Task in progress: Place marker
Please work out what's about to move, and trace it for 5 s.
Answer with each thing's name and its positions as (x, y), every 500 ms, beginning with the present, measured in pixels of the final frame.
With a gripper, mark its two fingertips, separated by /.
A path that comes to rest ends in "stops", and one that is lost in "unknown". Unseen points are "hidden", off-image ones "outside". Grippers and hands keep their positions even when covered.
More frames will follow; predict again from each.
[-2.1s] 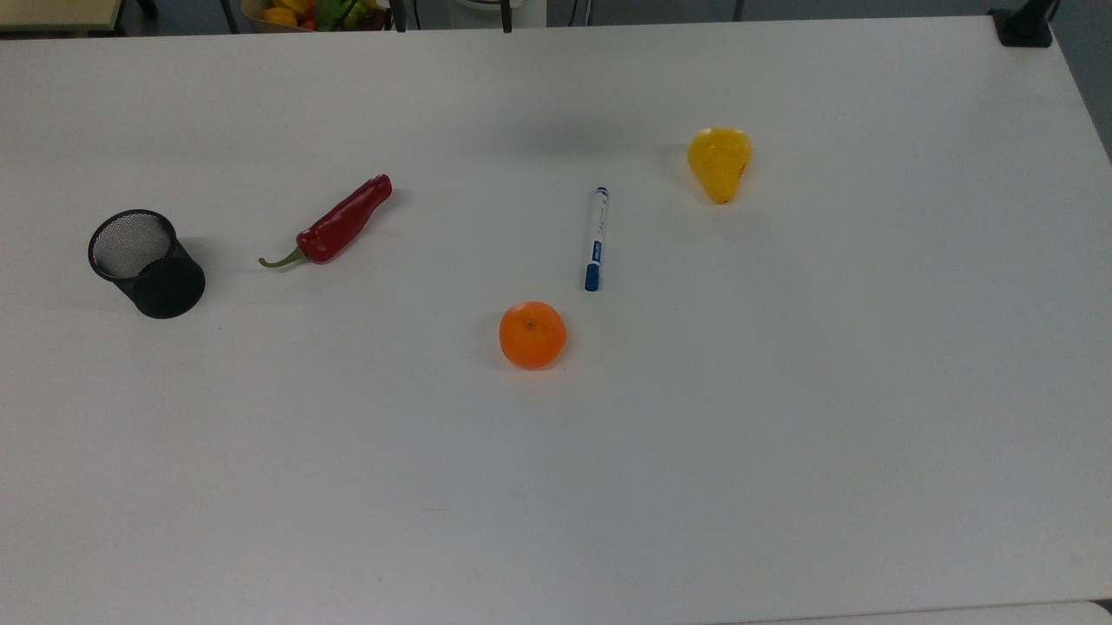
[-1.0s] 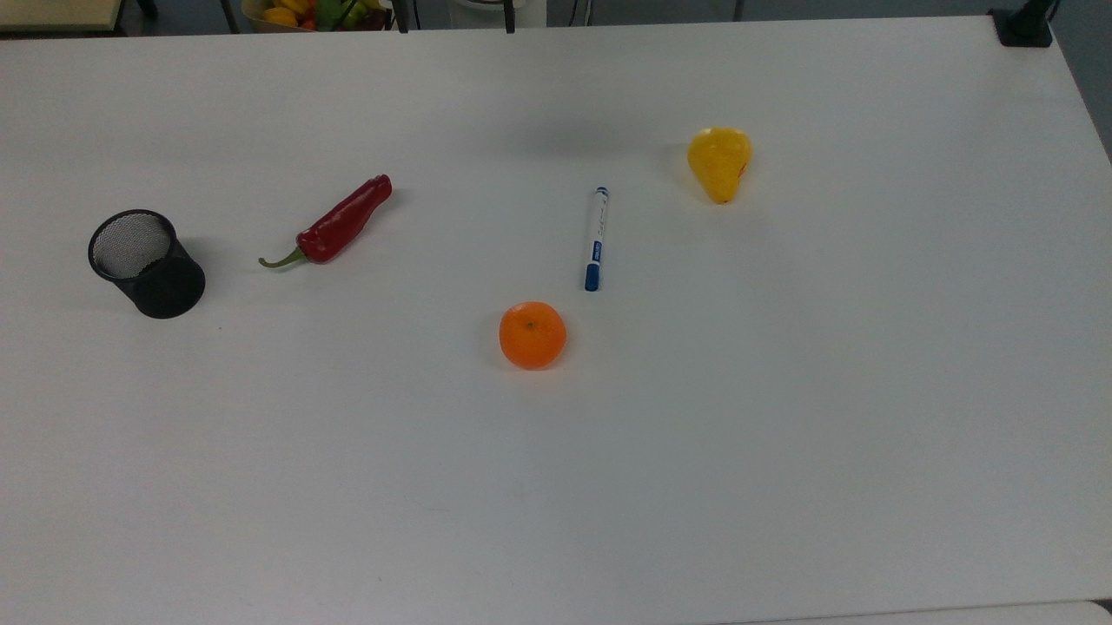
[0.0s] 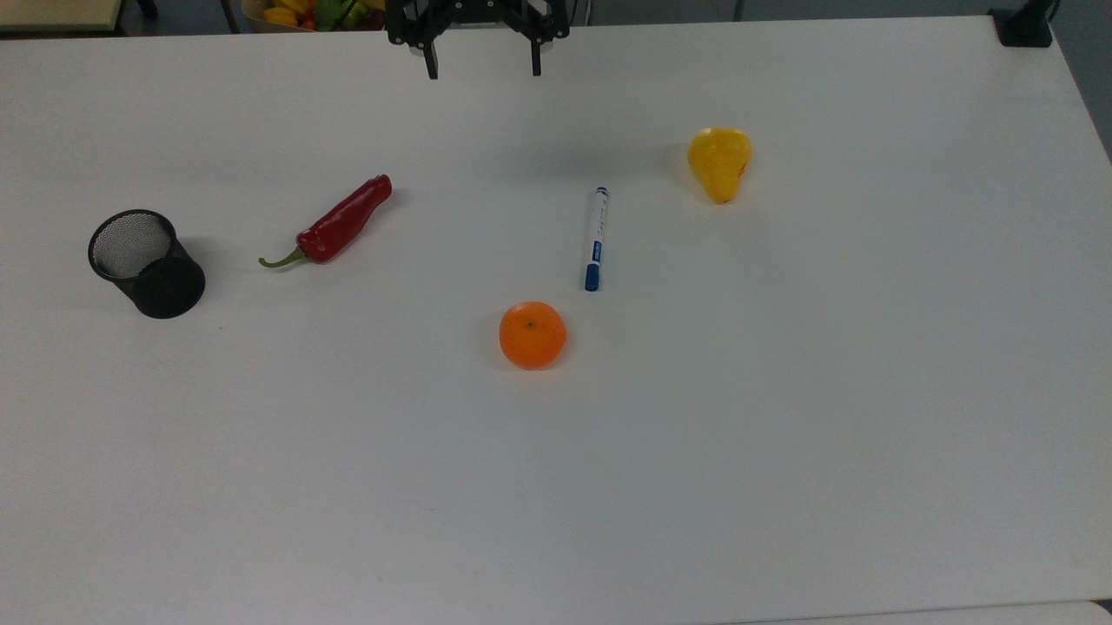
white marker with blue cap: (596, 240) (596, 240) (596, 240) (596, 240) (596, 240) (595, 240) (589, 240) (587, 235) (564, 195) (524, 116) (451, 76)
gripper: (438, 77)/(534, 74) (454, 154)/(544, 151) (511, 200)/(596, 199) (555, 244)/(633, 248) (571, 267)/(625, 270) (579, 272)/(626, 275) (598, 275)/(611, 276) (597, 275)/(610, 276) (566, 229)/(580, 231) (526, 135)/(543, 135) (442, 95)/(459, 95)

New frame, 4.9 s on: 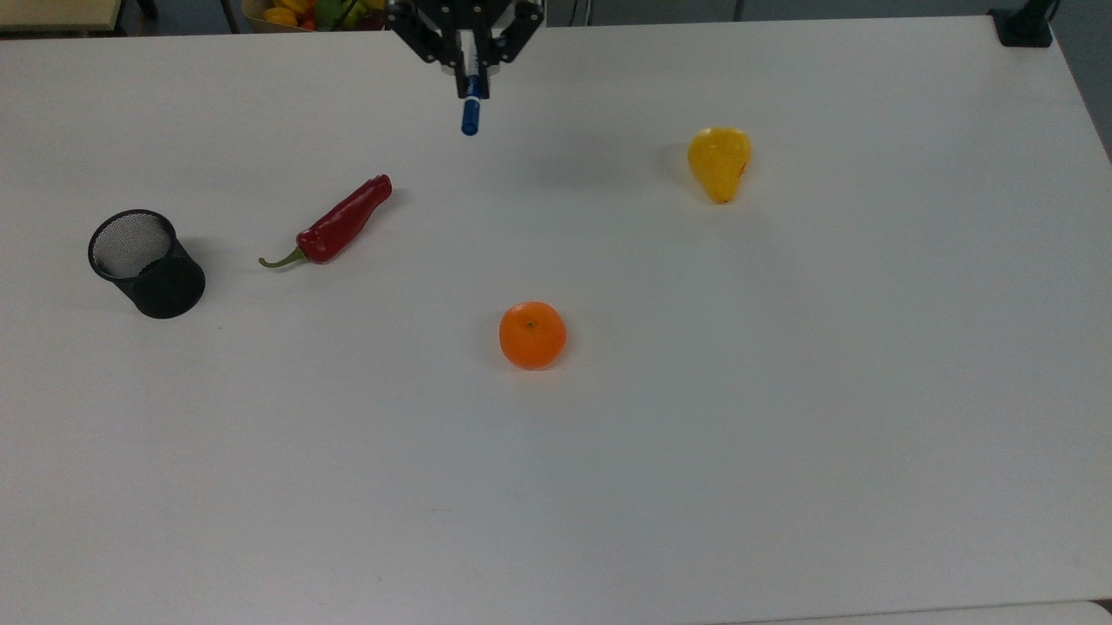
white marker with blue cap: (473, 75) (350, 83) (199, 132) (84, 193) (67, 221) (81, 240) (97, 250) (103, 254) (129, 263) stops
gripper: (465, 96)/(482, 96) (337, 100)/(354, 101) (174, 137)/(191, 141) (59, 195)/(74, 201) (45, 228)/(59, 234) (63, 250)/(76, 257) (82, 262)/(95, 269) (88, 266)/(101, 273) (80, 262)/(109, 275) (66, 250)/(123, 277) (49, 233)/(124, 269)

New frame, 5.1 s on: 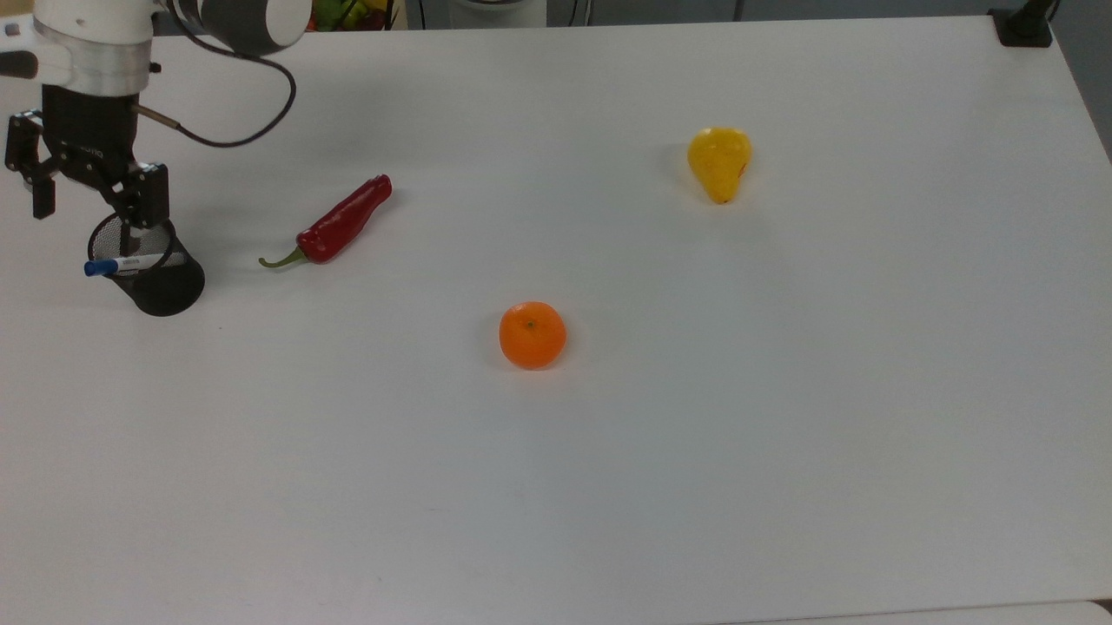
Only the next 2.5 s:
gripper: (47, 226)/(122, 262) (64, 100)/(139, 130) outside outside outside (353, 20)/(453, 21)

